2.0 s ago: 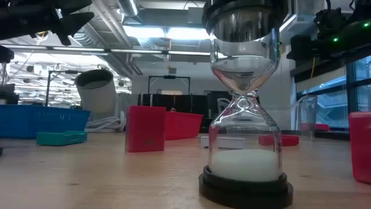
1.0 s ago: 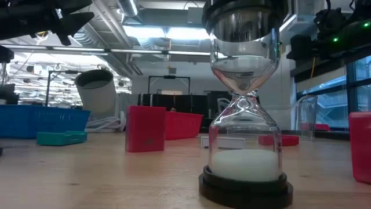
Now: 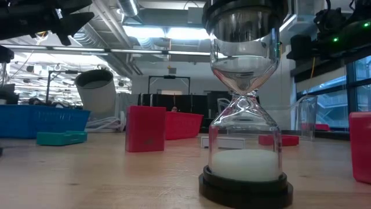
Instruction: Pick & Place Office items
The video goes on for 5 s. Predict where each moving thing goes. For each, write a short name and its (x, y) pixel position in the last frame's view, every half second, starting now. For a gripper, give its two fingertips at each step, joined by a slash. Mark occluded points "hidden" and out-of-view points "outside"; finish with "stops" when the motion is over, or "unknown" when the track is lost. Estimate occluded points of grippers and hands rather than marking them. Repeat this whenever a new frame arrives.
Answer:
robot's left gripper: (94, 14)/(92, 2) (94, 14)/(92, 2) (94, 14)/(92, 1) (94, 14)/(92, 2) (94, 14)/(92, 2) (94, 14)/(92, 2) (94, 14)/(92, 2) (94, 13)/(91, 0) (93, 16)/(93, 6) (97, 36)/(100, 29) (95, 39)/(100, 34)
robot's right gripper: (287, 56)/(306, 55) (287, 56)/(306, 55) (287, 56)/(306, 55) (287, 56)/(306, 55) (287, 56)/(306, 55) (287, 56)/(306, 55) (276, 44)/(288, 53) (274, 41)/(285, 52) (272, 37)/(280, 49) (273, 21)/(274, 38) (268, 38)/(277, 48)

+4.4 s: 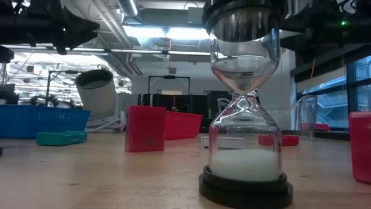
gray-blue box: hidden hidden hidden hidden hidden hidden hidden hidden hidden (338, 84) (262, 63)
robot's left gripper: (98, 35)/(100, 27) (95, 39)/(100, 33) (95, 39)/(100, 33) (96, 41)/(100, 35) (97, 50)/(101, 42) stops
robot's right gripper: (272, 25)/(273, 41) (267, 29)/(275, 41) (298, 67)/(309, 81) (340, 97)/(345, 102) outside/(367, 110) outside outside outside outside (361, 102)/(353, 101) (261, 27)/(267, 29)

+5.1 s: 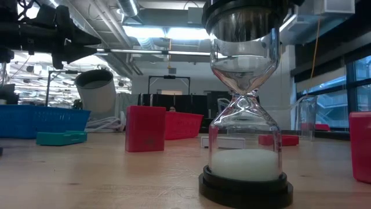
gray-blue box: (243, 58) (196, 139) stops
robot's left gripper: (98, 51)/(101, 42) (98, 55)/(102, 47) (102, 49)/(102, 40) (102, 49)/(102, 40) (102, 51)/(102, 41) (102, 58)/(102, 47) stops
robot's right gripper: (257, 23)/(264, 24) (254, 38)/(261, 37) (281, 65)/(284, 67) (343, 67)/(338, 83) outside/(370, 98) outside outside outside outside outside outside

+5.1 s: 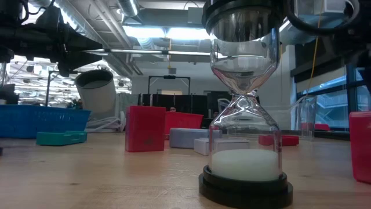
small red block: hidden hidden (274, 57) (259, 93) (252, 120) (250, 131) stops
robot's left gripper: (102, 58)/(102, 47) (102, 58)/(102, 47) (102, 58)/(102, 47) (102, 57)/(102, 47) (102, 58)/(102, 47) (102, 57)/(102, 47) (102, 57)/(102, 47) (102, 57)/(102, 47) (102, 58)/(102, 47) (102, 57)/(101, 43) (101, 55)/(97, 39)
robot's right gripper: outside (309, 71)/(311, 66) (252, 61)/(265, 61) (252, 97)/(266, 97) (245, 120)/(259, 119) (243, 125)/(258, 125) (242, 124)/(259, 124) (249, 80)/(262, 84) (290, 60)/(307, 78) (341, 55)/outside (363, 108)/outside

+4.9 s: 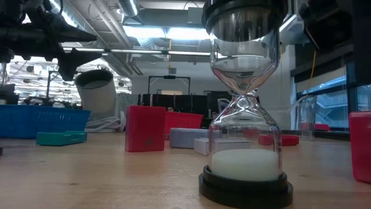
red plug adapter: (365, 147) (368, 146) (370, 145) hidden (364, 136) (309, 75) (254, 53) (257, 81) (259, 113) (262, 121) (267, 127)
robot's right gripper: (353, 91)/outside outside outside outside (365, 118)/(360, 134) (286, 65)/(291, 75) (246, 49)/(253, 53) (253, 80)/(260, 80) (255, 110)/(261, 108) (255, 113)/(260, 111) (252, 114)/(262, 110)

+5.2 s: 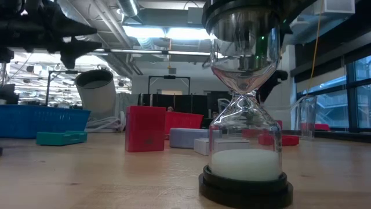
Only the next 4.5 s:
robot's left gripper: (102, 44)/(97, 32) (96, 48)/(91, 31) (19, 51)/(12, 29) outside outside outside outside outside outside outside
robot's right gripper: (250, 103)/(262, 100) (250, 68)/(262, 71) (250, 68)/(262, 70) (251, 68)/(262, 70) (251, 69)/(262, 70) (251, 68)/(264, 69) (257, 64)/(271, 64) (265, 17)/(271, 23) (282, 22)/(289, 29) (281, 22)/(288, 30)

